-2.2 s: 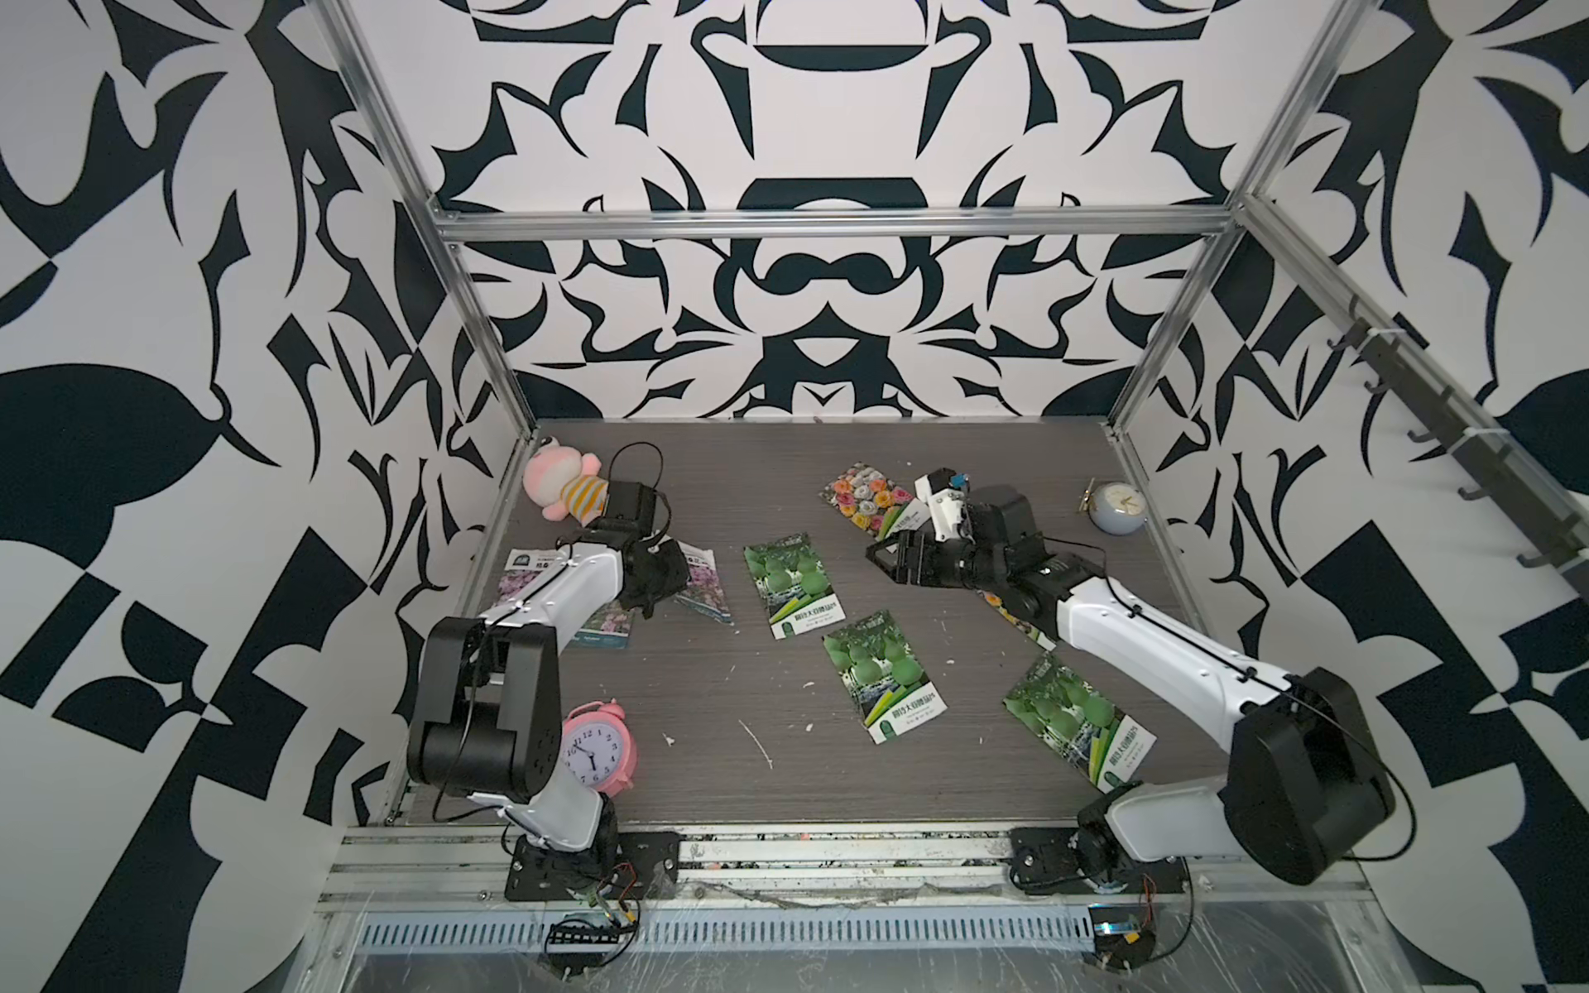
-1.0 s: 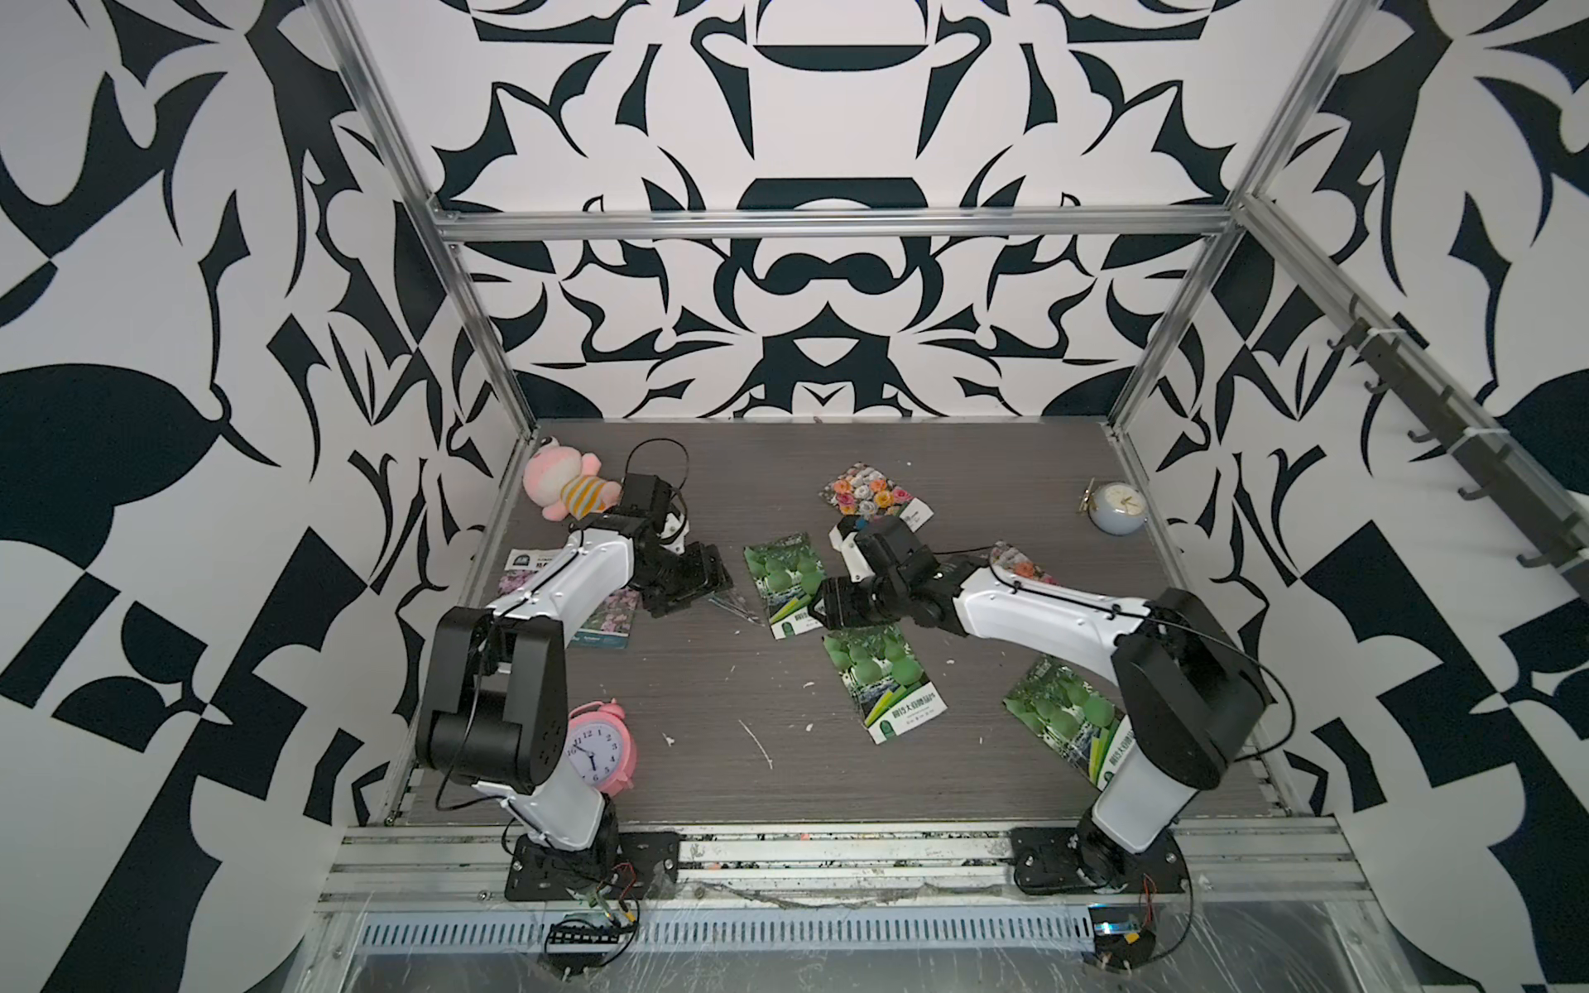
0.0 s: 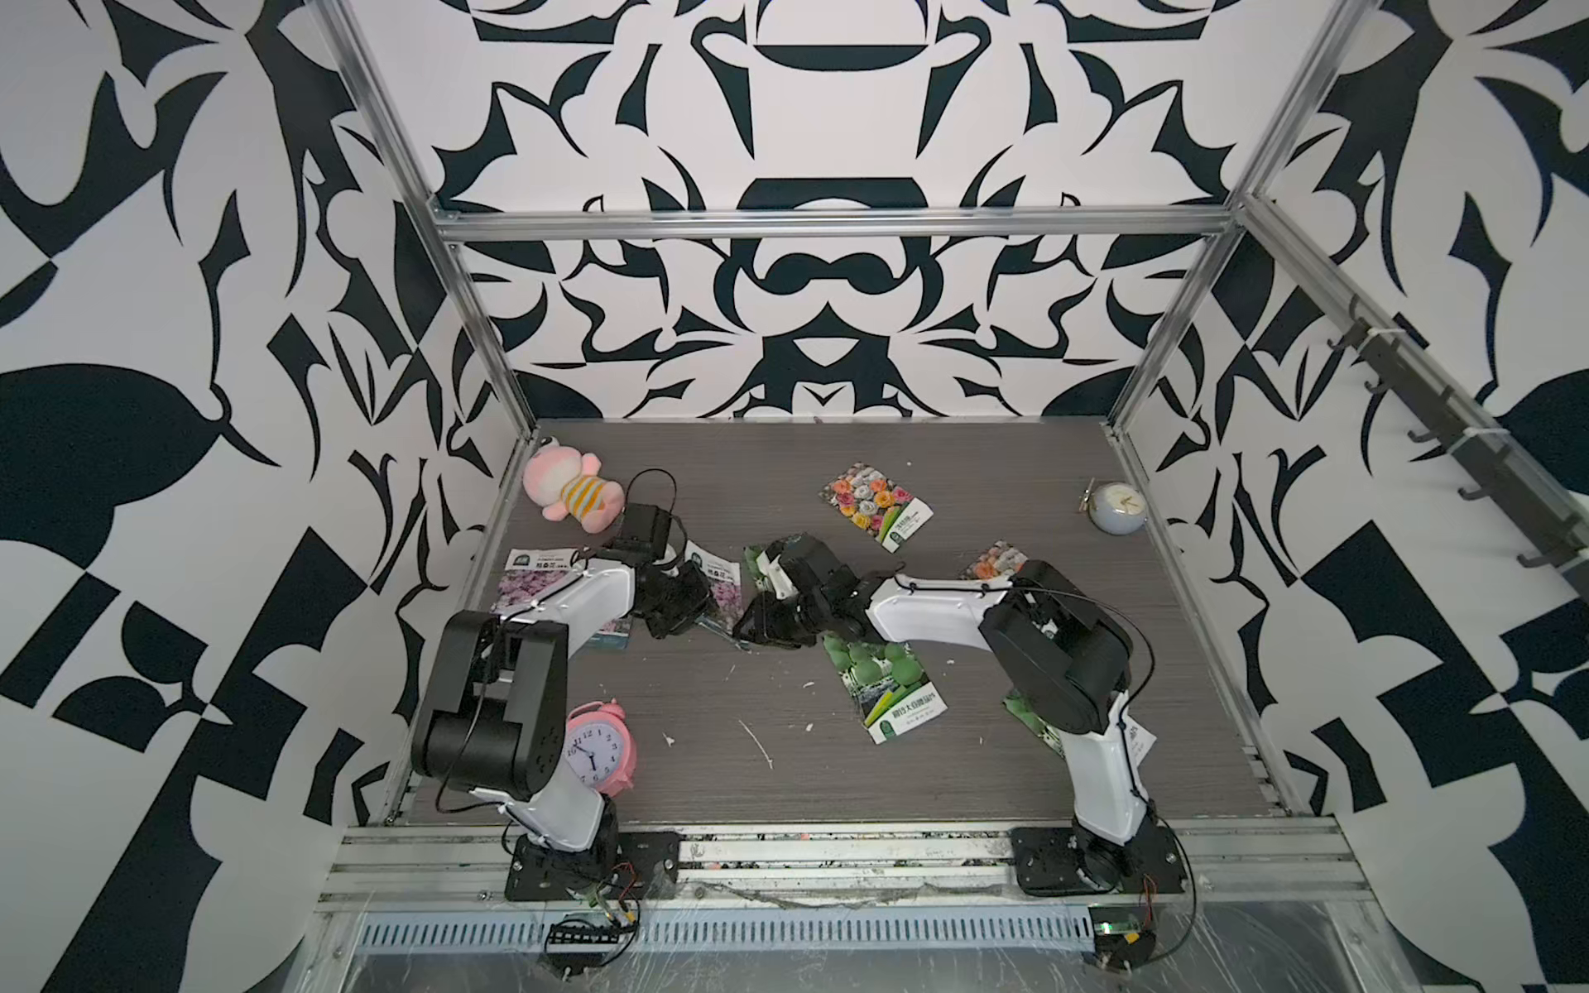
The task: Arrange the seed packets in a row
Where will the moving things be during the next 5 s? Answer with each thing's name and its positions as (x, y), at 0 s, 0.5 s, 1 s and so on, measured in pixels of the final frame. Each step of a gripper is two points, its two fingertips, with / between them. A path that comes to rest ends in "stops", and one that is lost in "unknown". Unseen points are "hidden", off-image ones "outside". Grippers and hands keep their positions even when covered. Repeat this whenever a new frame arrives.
purple flower seed packet: (710, 588) (727, 547) (739, 513) (744, 502) (740, 506) (742, 505) (743, 511) (747, 507) (748, 505) (741, 508) (723, 540)
left gripper: (713, 598)/(705, 611) (731, 557)/(724, 567) (742, 520)/(735, 531) (741, 505)/(733, 520) (736, 502)/(724, 524) (734, 509)/(724, 526) (742, 520)/(730, 539) (752, 512)/(733, 551) (757, 506)/(734, 562) (745, 504)/(731, 570) (718, 514)/(703, 571)
right gripper: (735, 626)/(742, 638) (756, 568)/(763, 582) (753, 527)/(761, 539) (756, 520)/(764, 530) (752, 526)/(760, 536) (753, 526)/(761, 536) (758, 533)/(766, 543) (763, 529)/(769, 539) (765, 528)/(771, 538) (754, 535)/(764, 547) (737, 557)/(747, 570)

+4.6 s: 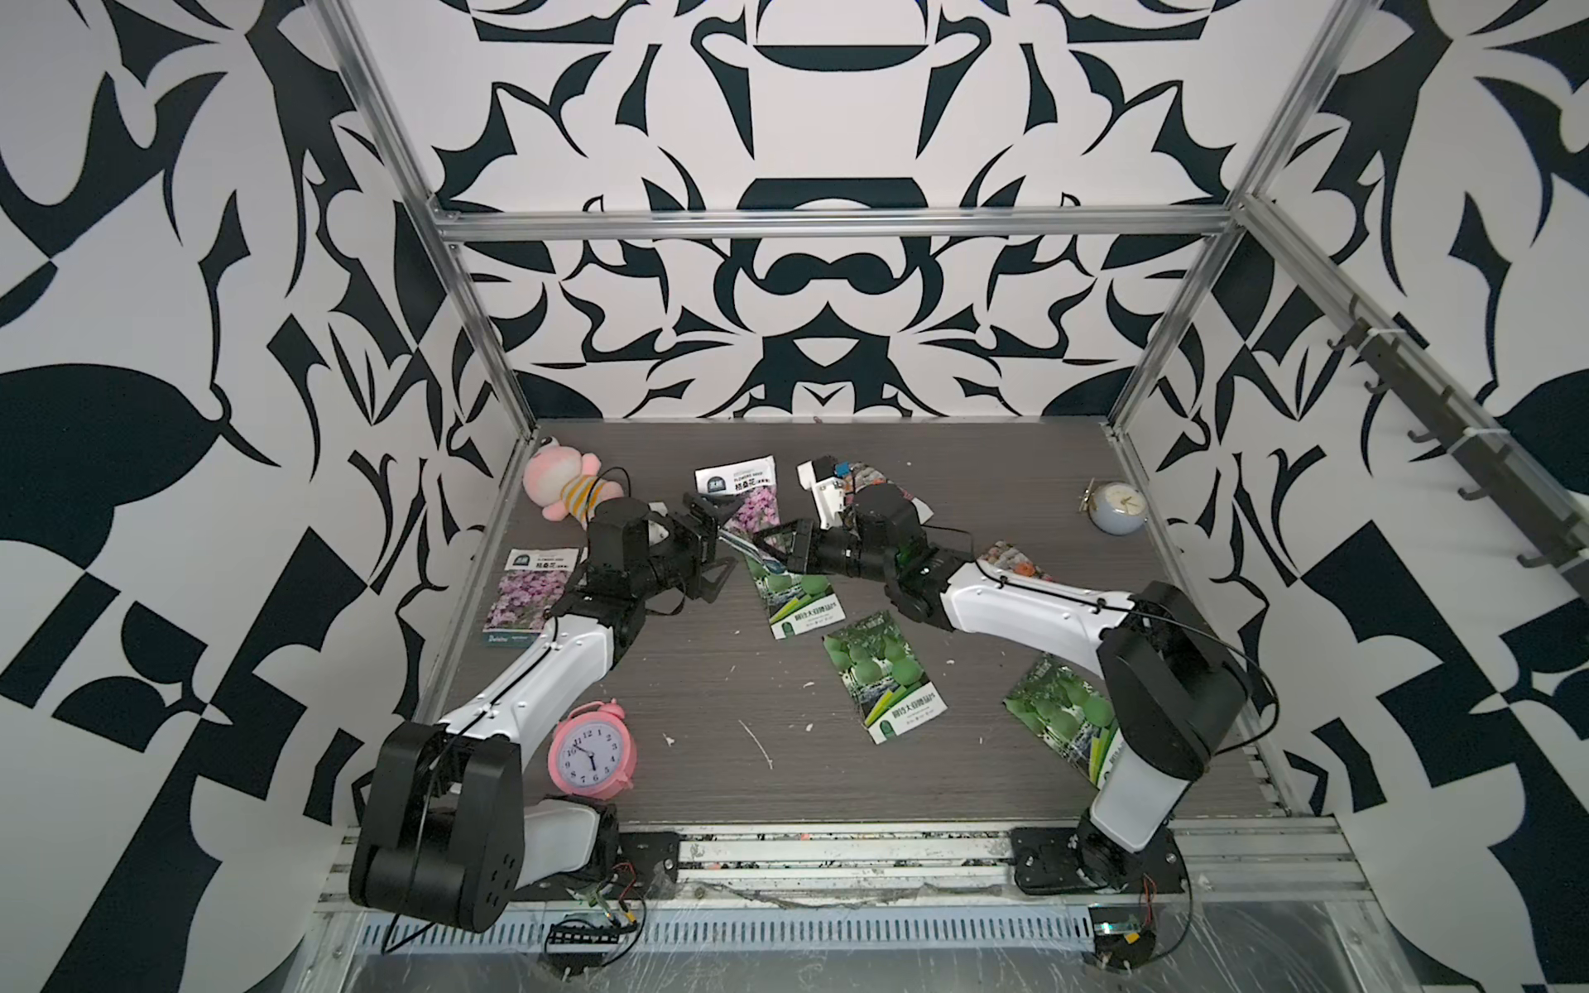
purple flower seed packet: (740, 509) (719, 548) (699, 588) (687, 607) (681, 612) (675, 618) (669, 614) (663, 603) stops
green seed packet: (884, 675) (884, 675) (884, 675) (884, 675) (884, 675) (884, 675) (884, 675) (884, 675) (884, 675) (884, 675) (921, 674)
left gripper: (742, 504)/(730, 571) (711, 516)/(696, 571) (680, 529)/(662, 571) (682, 553)/(660, 586) (706, 586)/(680, 611) (730, 618)/(700, 636) (726, 607)/(694, 625) (720, 591)/(685, 611) (728, 561)/(710, 584) (735, 526)/(737, 551) (741, 540)/(737, 564)
right gripper: (752, 536)/(762, 549) (733, 562)/(743, 576) (713, 588)/(723, 602) (726, 594)/(736, 611) (762, 588)/(772, 607) (797, 581)/(807, 603) (799, 585)/(809, 607) (799, 591)/(809, 613) (807, 620)/(813, 642) (817, 655)/(817, 678) (821, 618)/(820, 638)

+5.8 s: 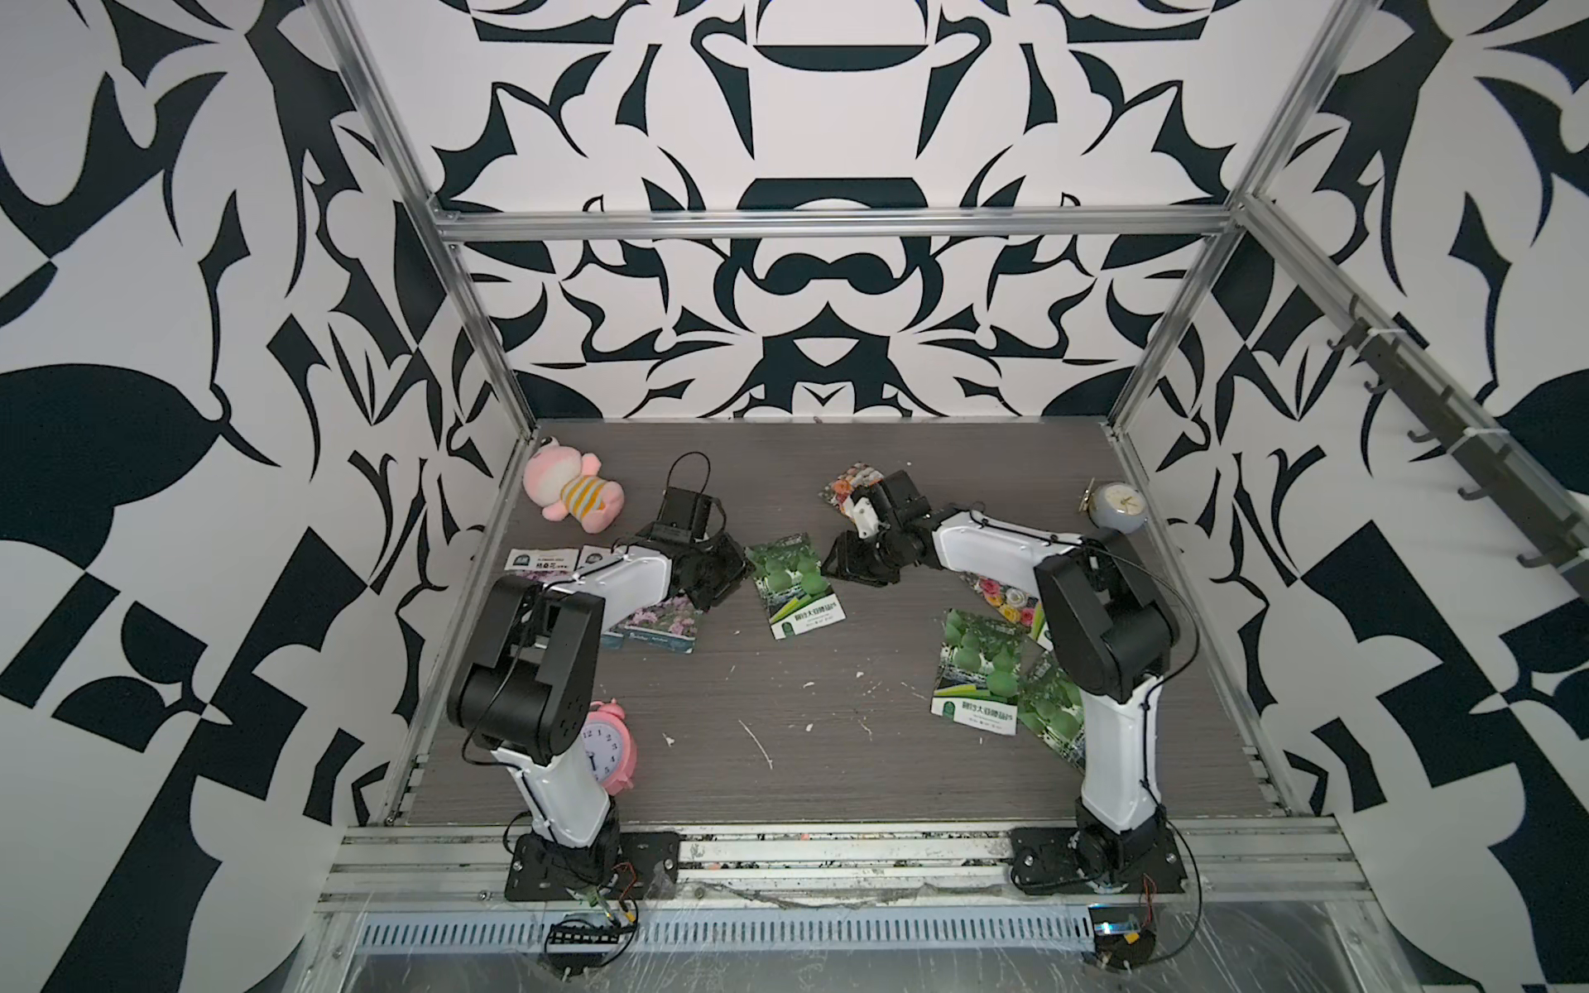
green seed packet: (792, 583) (792, 584) (790, 593) (767, 619) (751, 612) stops
green seed packet: (981, 673) (981, 673) (981, 673) (981, 673) (981, 673) (981, 673) (981, 673) (981, 673) (969, 671) (954, 662) (938, 636)
left gripper: (750, 561)/(737, 586) (756, 568)/(744, 590) (757, 570)/(747, 590) (743, 575)/(736, 597) (736, 570)/(729, 592) (733, 555)/(729, 579) (842, 559)/(849, 588) (897, 583)/(907, 609) (920, 616)/(922, 639) (924, 625)/(922, 647) (889, 574)/(890, 602)
right gripper: (827, 559)/(824, 573) (826, 557)/(823, 569) (832, 560)/(827, 573) (864, 558)/(859, 576) (874, 569)/(869, 586) (912, 575)/(909, 596) (991, 602)/(986, 626) (1006, 634)/(1003, 659) (998, 640)/(993, 665) (984, 642)/(979, 661) (971, 621)/(966, 636)

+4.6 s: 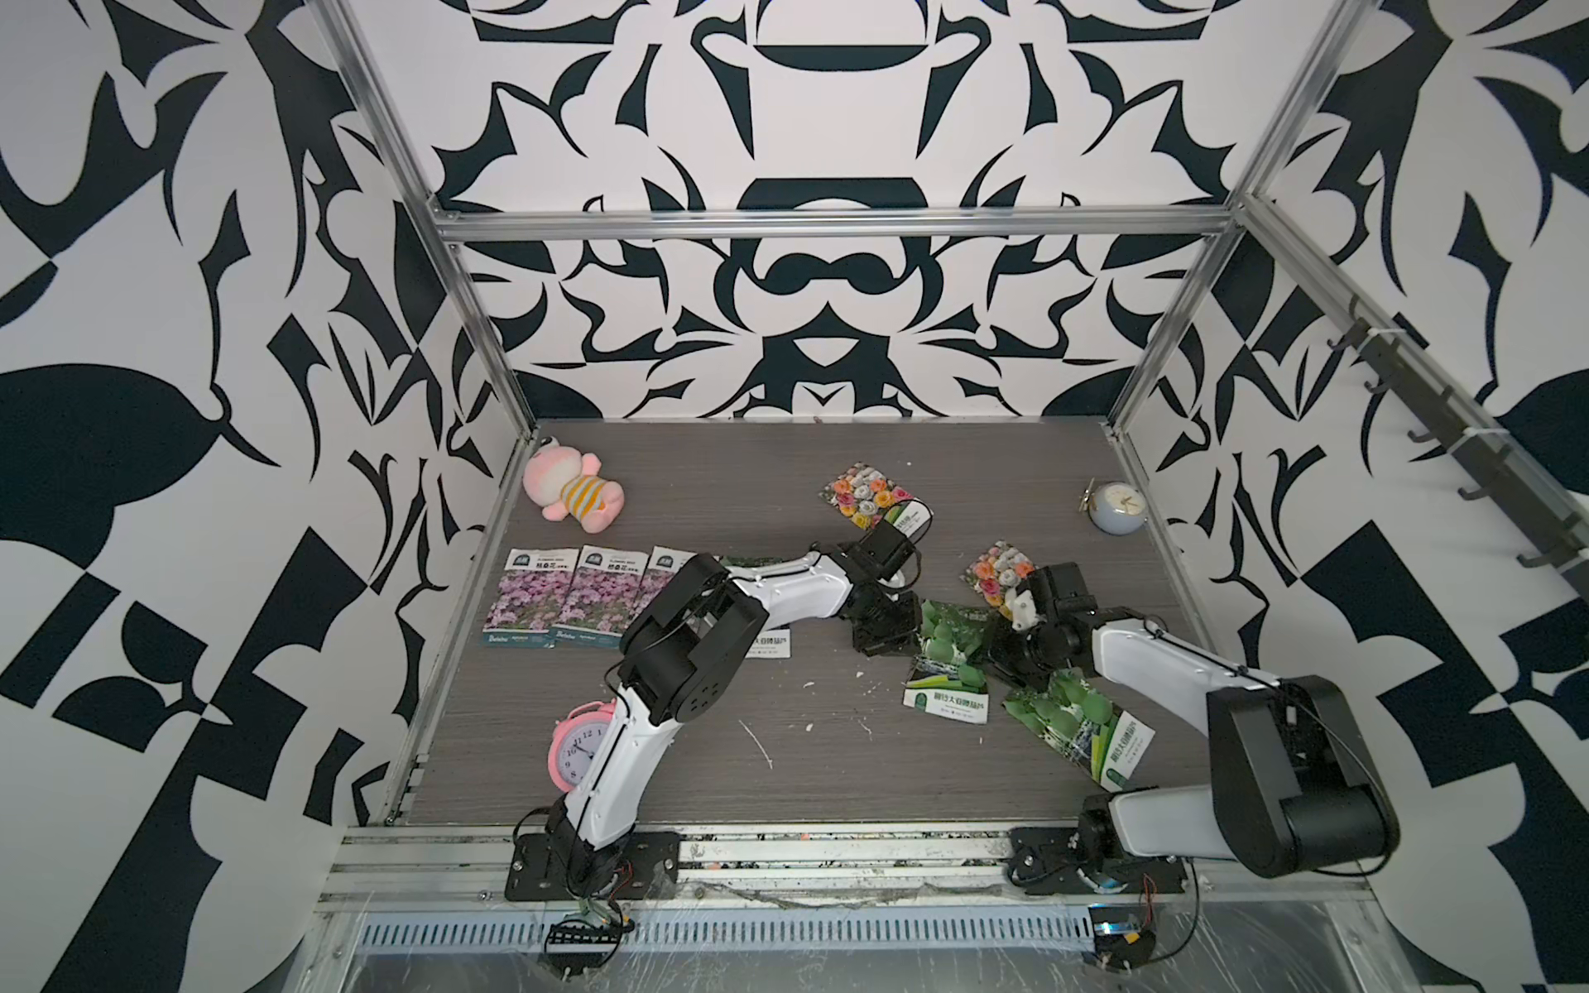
green seed packet: (951, 660) (934, 629) (868, 605) (831, 601) (822, 611) stops
green seed packet: (1078, 720) (1078, 720) (1078, 720) (1078, 720) (1078, 720) (1078, 720) (1078, 720) (1012, 686) (956, 663) stops
left gripper: (924, 626)/(921, 648) (880, 561)/(882, 590) (792, 545)/(794, 575) (751, 546)/(754, 575) (750, 549)/(752, 578) (751, 554)/(753, 584) (755, 554)/(757, 586) (756, 544)/(763, 580) stops
right gripper: (981, 643)/(976, 660) (968, 616)/(963, 629) (898, 586)/(893, 600) (860, 573)/(856, 589) (854, 571)/(852, 591) (999, 604)/(1002, 633) (1043, 668)/(1070, 708) (986, 641)/(1011, 681) (956, 590)/(960, 623) (964, 586)/(957, 613) (967, 616)/(962, 643)

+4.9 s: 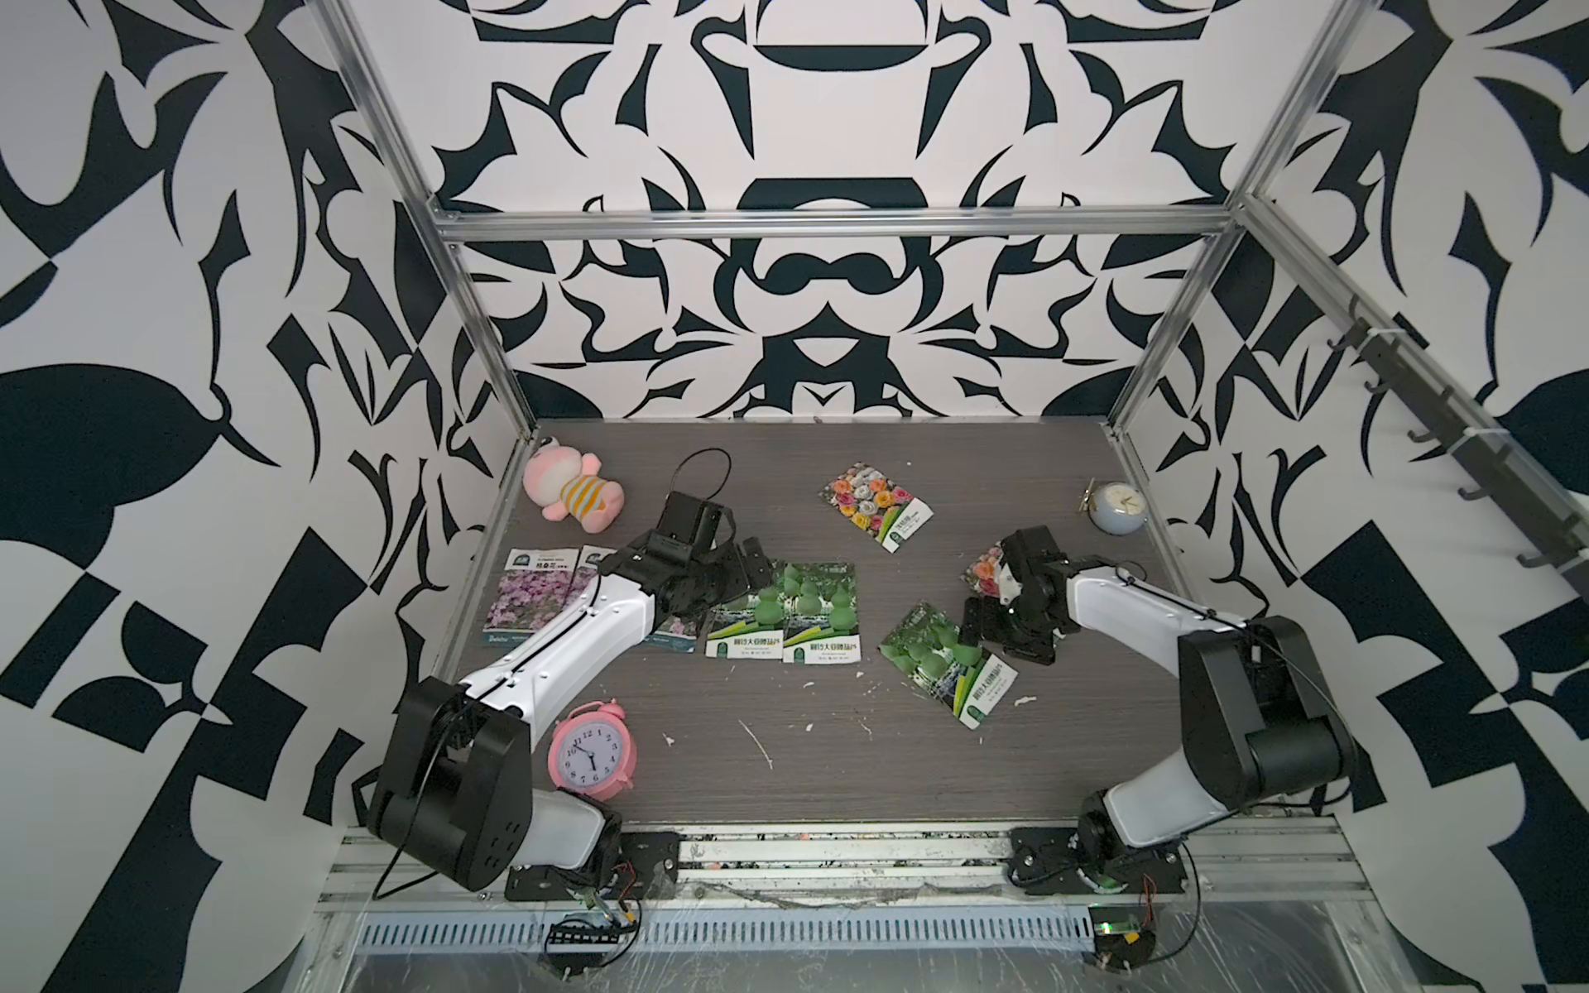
green seed packet: (948, 663) (944, 667) (946, 670) (946, 670) (944, 667) (936, 638) (913, 600) (891, 598) (893, 604) stops
left gripper: (760, 544)/(772, 583) (784, 550)/(796, 590) (890, 603)/(896, 634) (919, 624)/(918, 647) (924, 624)/(920, 647) (890, 585)/(885, 611) (813, 543)/(806, 573) (765, 564)/(754, 594) stops
right gripper: (968, 611)/(963, 638) (962, 648)/(955, 675) (982, 636)/(975, 657) (979, 642)/(972, 657) (967, 640)/(959, 653) (957, 609)/(947, 621) (934, 570)/(924, 583) (907, 566)/(899, 581) (908, 568)/(901, 584) (909, 563)/(905, 584) (956, 527)/(953, 554)

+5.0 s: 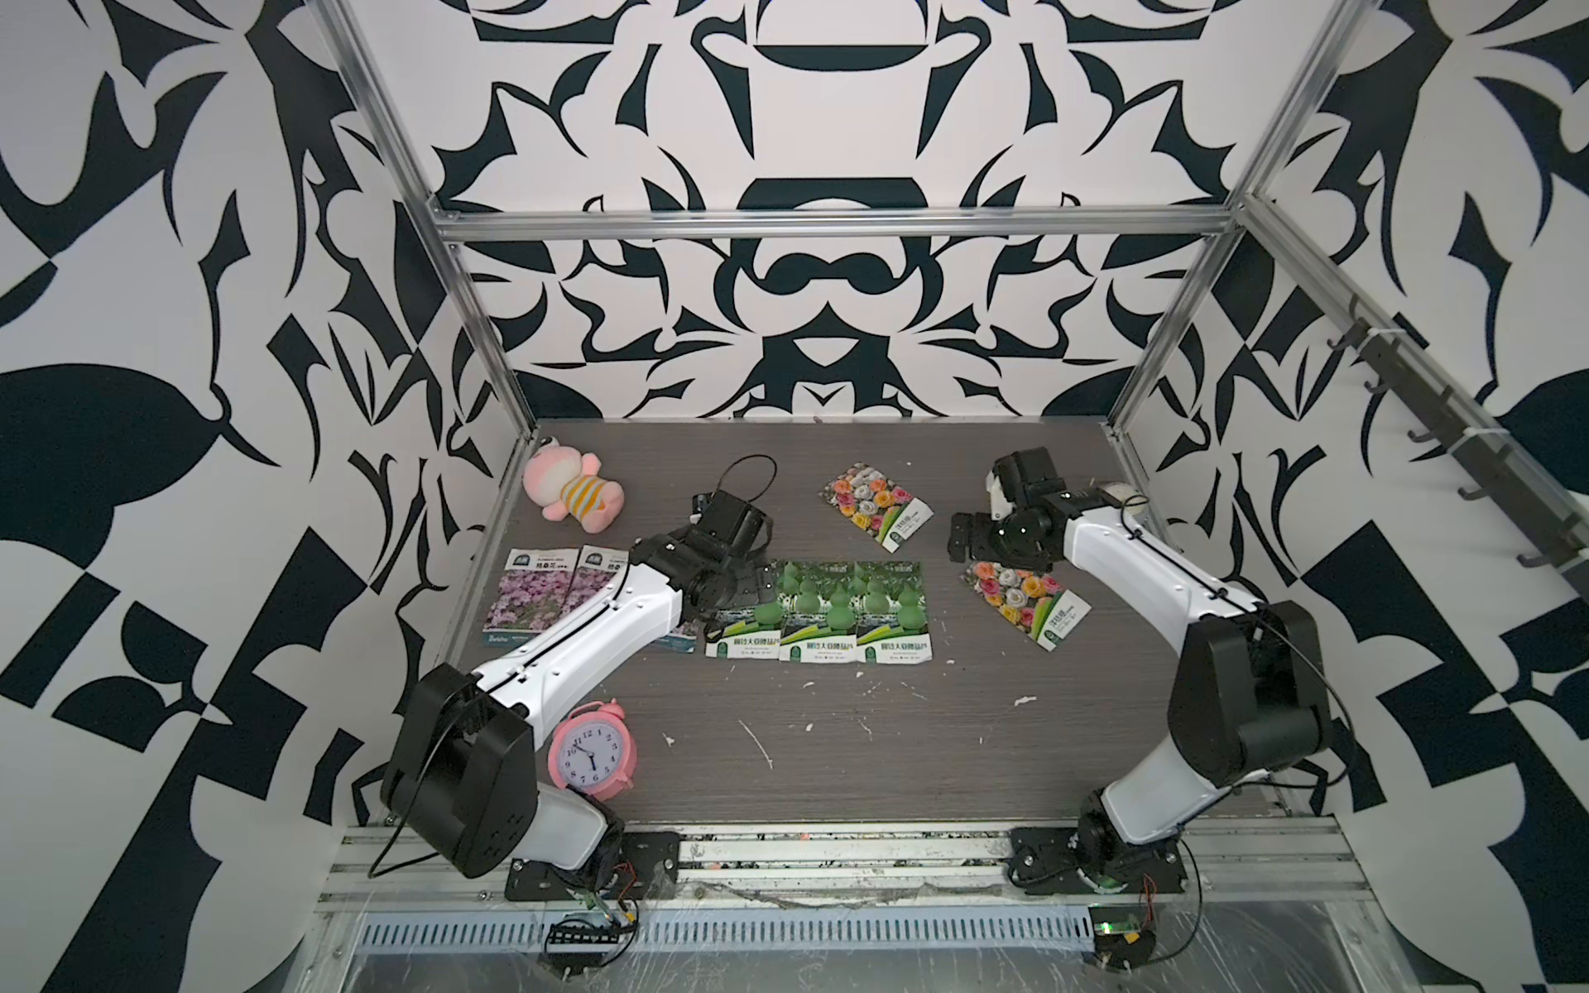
multicolored flower seed packet: (1023, 596) (1023, 596) (1035, 613) (1040, 653) (1040, 653) (1033, 658) (998, 650) (996, 646) (986, 628) (975, 615) (973, 613)
left gripper: (765, 568)/(755, 598) (755, 578)/(745, 611) (757, 578)/(747, 611) (790, 559)/(797, 598) (837, 561)/(847, 603) (852, 551)/(859, 591) (948, 596)/(944, 621) (999, 632)/(987, 658) (991, 623)/(978, 647) (980, 610)/(968, 635) (978, 608)/(966, 633)
right gripper: (953, 526)/(951, 554) (988, 534)/(986, 561) (998, 568)/(996, 596) (1018, 593)/(1013, 621) (1048, 581)/(1040, 606) (1050, 616)/(1043, 640) (1035, 640)/(1025, 655) (1030, 633)/(1020, 647) (1015, 608)/(1006, 620) (1005, 596)/(997, 608) (1001, 596)/(993, 608)

